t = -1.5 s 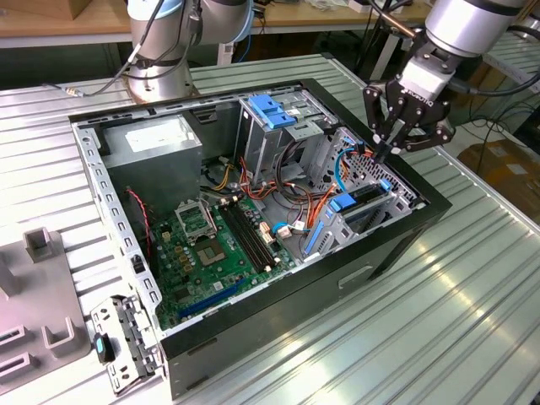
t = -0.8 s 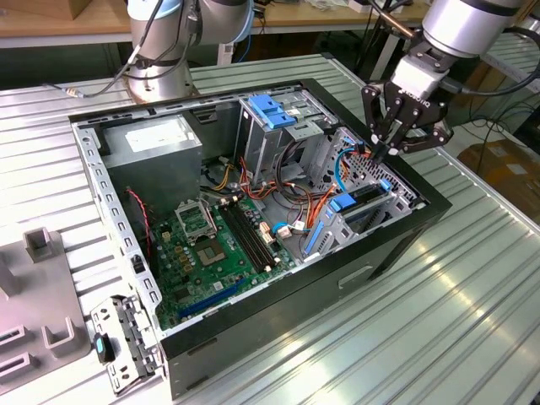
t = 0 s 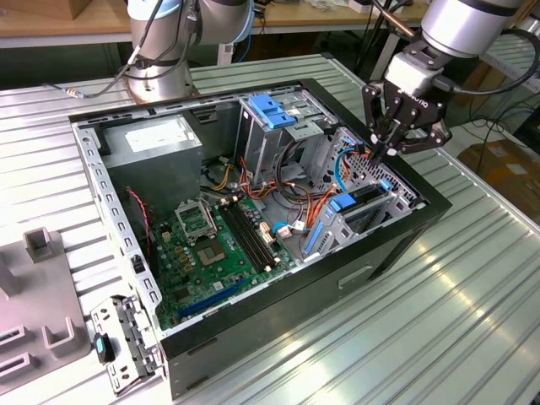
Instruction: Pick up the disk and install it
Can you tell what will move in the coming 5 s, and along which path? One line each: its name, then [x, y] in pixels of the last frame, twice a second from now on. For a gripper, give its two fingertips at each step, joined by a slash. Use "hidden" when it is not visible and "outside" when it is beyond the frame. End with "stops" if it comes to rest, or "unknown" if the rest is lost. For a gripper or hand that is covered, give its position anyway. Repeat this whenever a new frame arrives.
gripper: [377, 156]/[380, 158] [377, 156]/[381, 159] [377, 156]/[381, 159] [377, 156]/[381, 159] [378, 156]/[381, 159] [375, 157]/[378, 160] [375, 158]/[378, 161] [378, 162]/[381, 164] [377, 165]/[380, 168] [374, 168]/[377, 171] [374, 168]/[377, 171]

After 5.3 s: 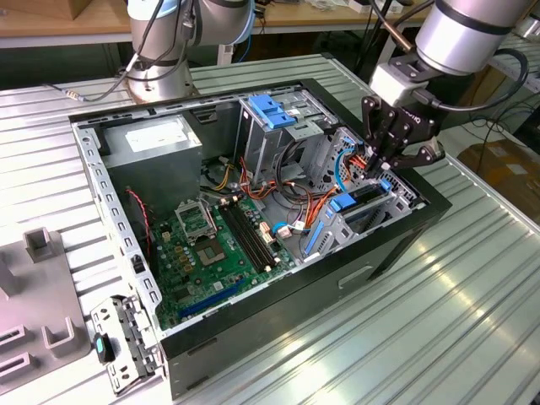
gripper: [374, 169]/[377, 172] [374, 171]/[377, 174] [374, 173]/[377, 176] [375, 176]/[378, 179] [375, 178]/[378, 181] stops

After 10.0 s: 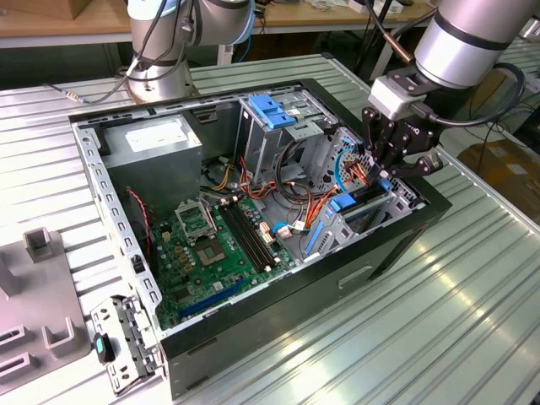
gripper: [375, 178]/[375, 179] [375, 178]/[375, 178] [375, 178]/[376, 178] [375, 178]/[375, 178] [377, 175]/[377, 176] [378, 172]/[378, 173] [377, 172]/[377, 172] [382, 163]/[382, 164] [388, 151]/[389, 151] [383, 152]/[383, 152] [378, 146]/[378, 146]

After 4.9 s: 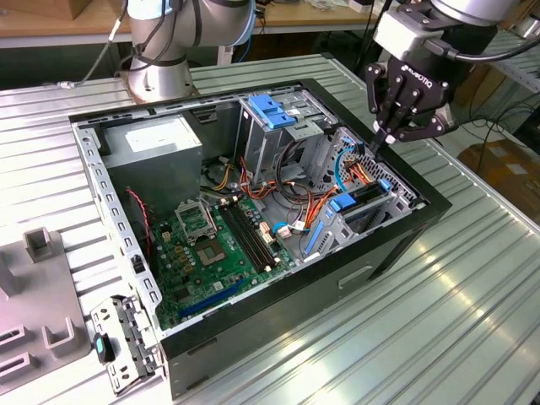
gripper: [379, 147]/[379, 148] [371, 140]/[371, 141] [364, 140]/[365, 140] [360, 137]/[364, 140] [357, 137]/[364, 143] [358, 140]/[364, 145] [360, 146]/[364, 148] [363, 151]/[363, 152] [362, 154]/[370, 159] [365, 159]/[368, 161] [367, 164]/[370, 166]

